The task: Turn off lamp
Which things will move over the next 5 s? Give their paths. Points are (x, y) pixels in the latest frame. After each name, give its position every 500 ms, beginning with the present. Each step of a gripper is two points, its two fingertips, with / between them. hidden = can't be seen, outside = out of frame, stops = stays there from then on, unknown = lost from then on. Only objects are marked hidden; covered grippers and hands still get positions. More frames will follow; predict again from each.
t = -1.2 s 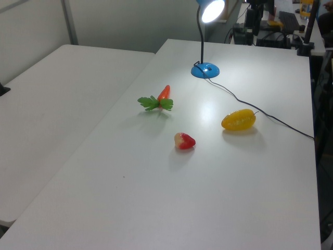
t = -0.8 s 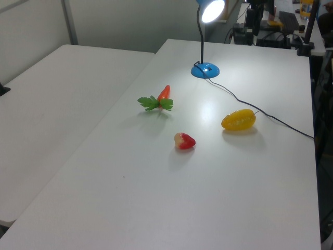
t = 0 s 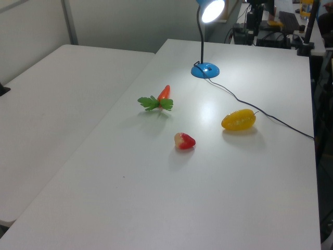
gripper: (255, 35)/(251, 40) (250, 38)/(250, 38) (239, 43)/(239, 43) (224, 49)/(224, 49) (219, 53)/(219, 53) (217, 56)/(217, 56) (217, 60)/(217, 60) (215, 65)/(215, 65) (213, 68)/(213, 68) (213, 68)/(213, 68) (210, 65)/(210, 65)

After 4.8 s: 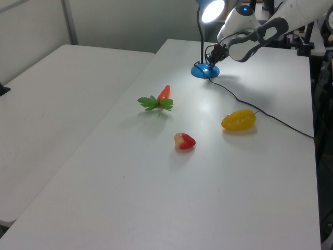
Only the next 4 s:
gripper: (212, 66)/(212, 66) (208, 65)/(208, 65) (208, 66)/(208, 66) (209, 68)/(209, 68) (209, 69)/(209, 69) (211, 68)/(211, 68) (217, 58)/(217, 58) (239, 52)/(236, 55) (248, 41)/(240, 49)

